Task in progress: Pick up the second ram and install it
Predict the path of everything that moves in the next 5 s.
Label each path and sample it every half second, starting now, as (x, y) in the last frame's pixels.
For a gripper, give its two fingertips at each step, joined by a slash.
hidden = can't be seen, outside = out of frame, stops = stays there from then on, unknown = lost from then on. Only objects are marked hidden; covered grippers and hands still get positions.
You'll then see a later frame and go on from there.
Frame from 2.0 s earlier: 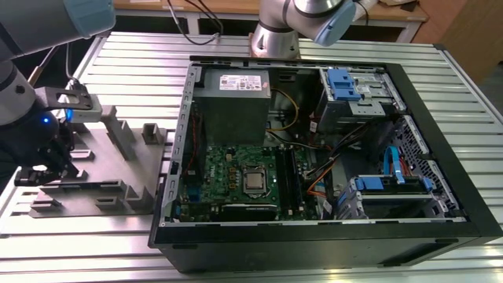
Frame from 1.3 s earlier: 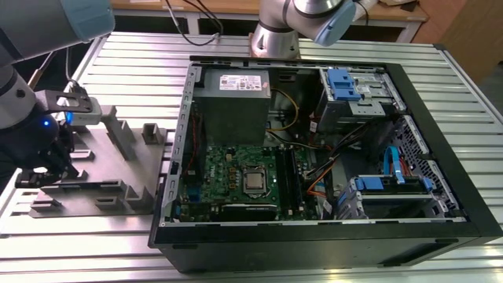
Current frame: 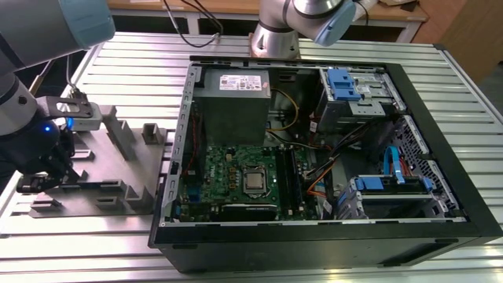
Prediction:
gripper: (75, 189)/(75, 189) (75, 189)/(75, 189) (76, 187)/(74, 192) (78, 182)/(72, 197) (78, 182)/(72, 198) (79, 184)/(74, 199) (80, 186)/(76, 201) (81, 187)/(77, 202) (81, 187)/(77, 202) (80, 190)/(78, 198) (80, 192)/(78, 196)

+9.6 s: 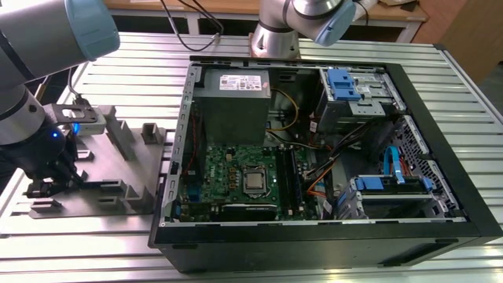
RAM stick: (82, 186) (82, 186) (81, 186) (80, 186) (80, 186) (80, 185) (79, 185) (76, 182) (73, 180) (69, 176) (66, 172)
gripper: (79, 193)/(79, 193) (79, 193)/(79, 193) (79, 193)/(79, 193) (79, 193)/(79, 193) (79, 193)/(79, 193) (78, 193)/(78, 193) (78, 192)/(78, 192) (76, 190)/(76, 190) (73, 187)/(73, 187) (69, 184)/(69, 184) (65, 181)/(65, 181)

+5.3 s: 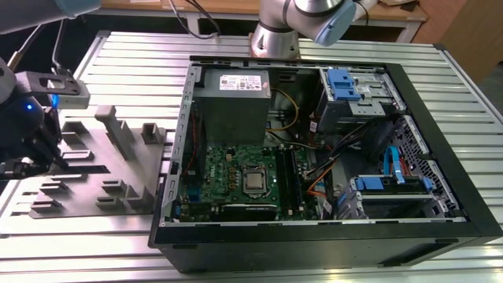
RAM stick: (64, 170) (61, 166) (58, 162) (54, 157) (50, 152) (46, 146) (42, 140) (38, 134) (33, 128) (27, 121) (24, 116)
gripper: (63, 179)/(63, 179) (60, 176)/(60, 176) (55, 171)/(55, 171) (50, 166)/(50, 166) (45, 161)/(45, 161) (40, 156)/(40, 156) (34, 150)/(34, 150) (28, 144)/(28, 144) (22, 138)/(22, 138) (15, 131)/(15, 131) (9, 124)/(9, 124)

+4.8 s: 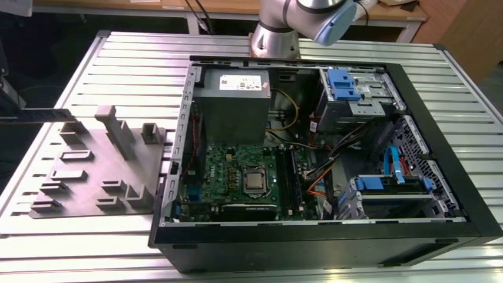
RAM stick: (24, 116) (24, 115) (25, 113) (25, 111) (26, 109) (31, 108) (42, 108) (53, 109) (64, 109) (79, 109) (93, 109)
gripper: (11, 126)/(11, 126) (5, 120)/(5, 120) (4, 119)/(4, 119) (5, 119)/(5, 119) (11, 119)/(11, 119) (18, 119)/(18, 119) (28, 119)/(28, 119) (41, 118)/(41, 118) (54, 118)/(54, 118) (69, 118)/(69, 118) (84, 118)/(84, 118)

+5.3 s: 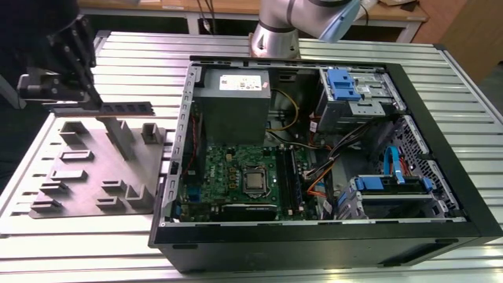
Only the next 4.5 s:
RAM stick: (101, 109) (116, 109) (131, 109) (146, 110) (163, 110) (182, 110) (199, 110) (216, 111) (232, 111) (244, 111)
gripper: (92, 117)/(92, 117) (107, 117)/(107, 117) (124, 117)/(124, 117) (141, 117)/(141, 117) (158, 116)/(158, 116) (175, 116)/(175, 116) (192, 116)/(192, 116) (209, 115)/(209, 115) (226, 115)/(226, 115) (243, 115)/(243, 115)

